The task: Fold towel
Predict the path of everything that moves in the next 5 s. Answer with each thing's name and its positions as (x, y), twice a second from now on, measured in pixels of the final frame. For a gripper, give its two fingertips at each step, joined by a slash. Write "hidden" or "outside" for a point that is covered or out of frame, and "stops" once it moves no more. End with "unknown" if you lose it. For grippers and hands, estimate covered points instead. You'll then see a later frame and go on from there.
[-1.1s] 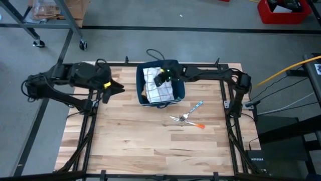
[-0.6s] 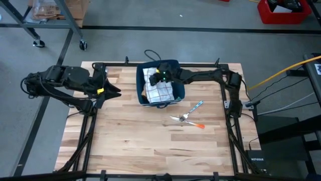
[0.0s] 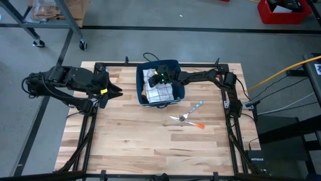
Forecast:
robot's left gripper: (123, 90)/(124, 93) (119, 89)/(120, 93) (119, 91)/(120, 94) (120, 91)/(121, 95) (121, 91)/(122, 95) (120, 95)/(122, 98) (119, 99)/(120, 103) (116, 89)/(117, 93) (98, 84)/(98, 87) (118, 96)/(118, 99) (123, 100)/(123, 104)
robot's right gripper: (149, 80)/(152, 78) (147, 78)/(150, 75) (152, 99)/(155, 96) (149, 97)/(152, 94) (151, 81)/(154, 78) (153, 82)/(156, 80) (146, 76)/(149, 74) (145, 76)/(147, 76) (173, 67)/(172, 65) (203, 79)/(202, 76) (207, 90)/(206, 87)

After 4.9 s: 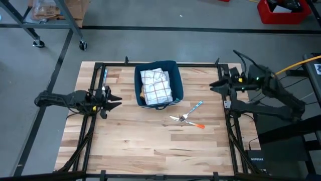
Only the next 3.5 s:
robot's right gripper: (208, 88)/(207, 84) (201, 97)/(199, 95) (196, 97)/(197, 94) (196, 93)/(198, 89) (196, 93)/(198, 89) (197, 98)/(198, 93) (197, 101)/(198, 97) (197, 101)/(198, 97)

